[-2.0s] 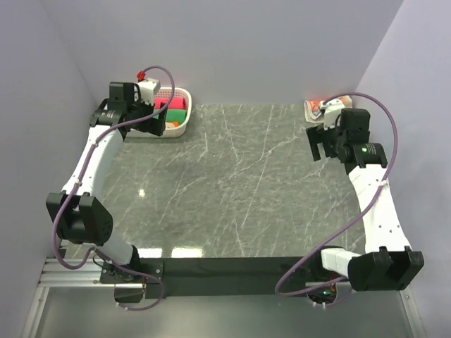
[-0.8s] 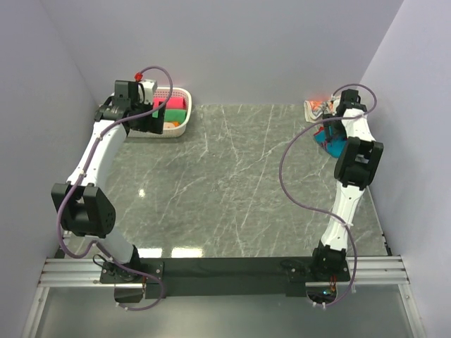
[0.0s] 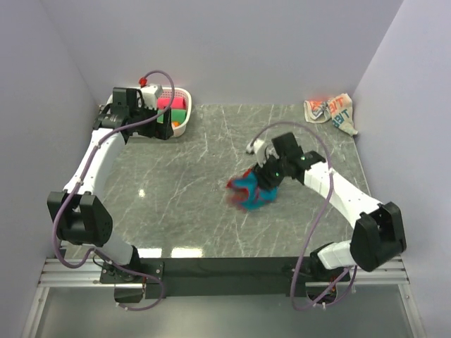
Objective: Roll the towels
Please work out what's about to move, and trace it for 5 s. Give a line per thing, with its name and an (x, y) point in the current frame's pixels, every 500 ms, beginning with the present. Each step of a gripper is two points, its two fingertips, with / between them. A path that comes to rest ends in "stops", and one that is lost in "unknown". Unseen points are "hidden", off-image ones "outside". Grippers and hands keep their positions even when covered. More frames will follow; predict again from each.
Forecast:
red and blue patterned towel: (253, 190) (248, 205) (248, 205) (249, 205) (246, 196) (239, 158) (245, 190) (245, 192) (244, 192) (243, 185) (240, 167)
robot's left gripper: (152, 128)/(173, 133) (182, 171)/(193, 179) (207, 206)/(212, 221) (225, 213)/(229, 228) (220, 198)/(220, 198) (199, 148)/(199, 148) (185, 208)/(185, 208) (182, 206)/(183, 208) (181, 205)/(182, 208) (181, 206)/(182, 208) (175, 180)/(175, 180)
robot's right gripper: (260, 186)/(266, 178) (262, 187)/(273, 177) (244, 171)/(254, 165) (237, 181)/(244, 177) (255, 168)/(255, 168) (276, 134)/(276, 134) (282, 187)/(291, 183) (278, 181)/(284, 178) (272, 190)/(278, 187) (272, 190)/(272, 190) (292, 154)/(292, 154)

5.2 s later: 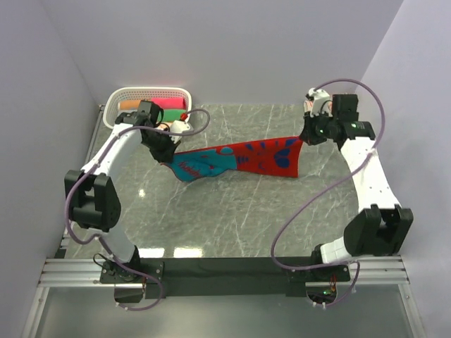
red and blue patterned towel: (238, 158) (237, 173) (236, 188) (242, 187) (240, 181) (238, 176) (235, 175) stops
robot's left gripper: (172, 162)/(172, 162) (159, 171)/(159, 171) (176, 164)/(176, 165) (171, 154)/(175, 159) (189, 178)/(189, 178) (179, 167)/(182, 168) (173, 186)/(173, 186) (176, 192)/(176, 192) (176, 193)/(176, 193) (175, 196)/(175, 196) (171, 199)/(171, 199)
robot's right gripper: (301, 137)/(301, 137) (319, 153)/(319, 153) (303, 152)/(303, 152) (303, 147)/(310, 146) (294, 185)/(296, 185) (287, 176)/(297, 174) (291, 187)/(291, 187) (292, 191)/(292, 191) (296, 200)/(296, 200) stops

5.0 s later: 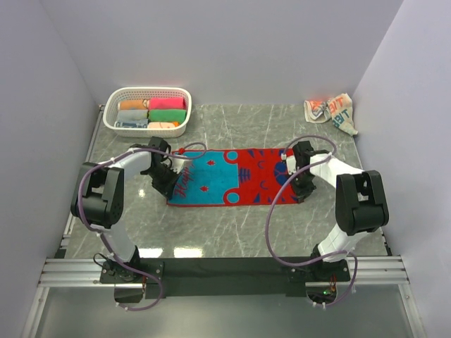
red and blue patterned towel: (234, 177) (232, 179) (232, 179) (232, 179) (232, 179) (232, 179) (232, 179) (232, 176) (232, 174) (232, 179) (233, 187)
robot's left gripper: (171, 198)/(171, 198) (169, 159)/(176, 164) (168, 147)/(171, 149) (167, 146)/(172, 148) (166, 152)/(173, 154) (168, 150)/(173, 152) (170, 150)/(175, 152) (174, 152)/(174, 152) (170, 142)/(170, 142) (162, 169)/(162, 169) (167, 188)/(167, 188)
robot's right gripper: (298, 202)/(298, 202) (291, 165)/(301, 162) (291, 154)/(296, 153) (289, 150)/(294, 149) (290, 152)/(290, 152) (290, 153)/(290, 153) (290, 153)/(290, 153) (289, 152)/(289, 152) (294, 143)/(294, 143) (298, 163)/(298, 163) (299, 180)/(299, 180)

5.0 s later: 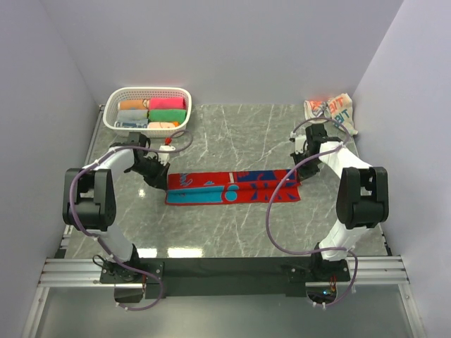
robot's left gripper: (167, 188)/(167, 188) (166, 188)/(166, 188) (165, 195)/(165, 195) (165, 196)/(165, 196) (161, 193)/(165, 199) (172, 193)/(174, 194) (168, 190)/(170, 191) (174, 171)/(176, 173) (173, 174)/(175, 175) (171, 167)/(181, 170) (171, 167)/(181, 171)
robot's right gripper: (299, 180)/(299, 180) (300, 178)/(300, 178) (298, 191)/(298, 191) (297, 191)/(297, 191) (293, 179)/(300, 176) (284, 190)/(287, 188) (286, 187)/(289, 186) (288, 174)/(288, 173) (290, 166)/(291, 166) (296, 166)/(303, 165) (289, 182)/(294, 182)

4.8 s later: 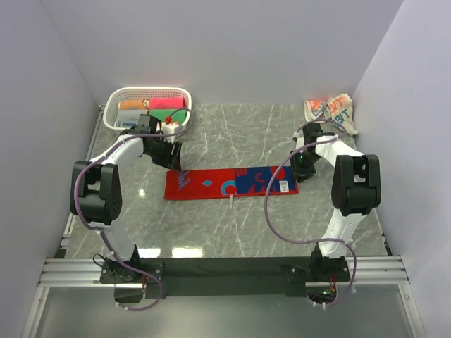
red and blue patterned towel: (231, 182) (230, 182) (233, 182) (236, 182) (235, 182) (234, 182) (233, 181) (228, 177) (228, 175) (229, 172) (230, 164)
robot's left gripper: (171, 166)/(181, 170) (170, 168)/(180, 172) (170, 169)/(179, 172) (170, 169)/(179, 172) (170, 170)/(179, 174) (173, 170)/(179, 172) (184, 180)/(186, 181) (197, 142)/(201, 145) (193, 140)/(199, 143) (196, 160)/(199, 161) (209, 136)/(215, 139)
robot's right gripper: (292, 182)/(297, 182) (289, 181)/(289, 181) (302, 170)/(302, 170) (277, 175)/(277, 175) (267, 181)/(270, 180) (276, 169)/(276, 169) (273, 188)/(273, 188) (264, 194)/(267, 194) (270, 180)/(275, 180) (266, 192)/(270, 192) (261, 198)/(265, 199)

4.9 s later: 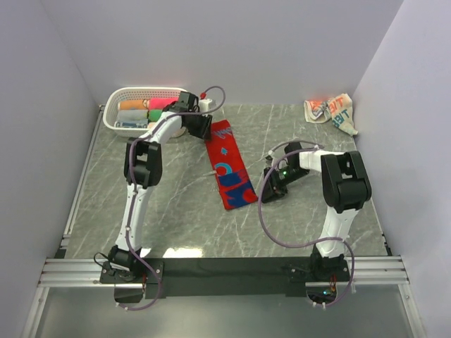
red and blue patterned towel: (230, 165) (229, 163) (229, 163) (229, 163) (226, 165) (222, 166) (221, 169) (221, 171) stops
robot's left gripper: (207, 138)/(212, 140) (200, 120)/(208, 124) (191, 142)/(199, 147) (221, 186)/(226, 199) (234, 190)/(237, 205) (226, 200)/(226, 202) (215, 207)/(215, 208) (219, 210)/(220, 210) (219, 210)/(221, 210) (216, 209)/(217, 209) (199, 194)/(202, 195)
robot's right gripper: (259, 200)/(262, 201) (246, 175)/(248, 175) (240, 189)/(241, 190) (239, 189)/(240, 189) (239, 189)/(240, 189) (245, 178)/(248, 181) (272, 165)/(280, 163) (241, 205)/(247, 193) (223, 209)/(227, 198) (220, 212)/(221, 208) (219, 210)/(219, 210)

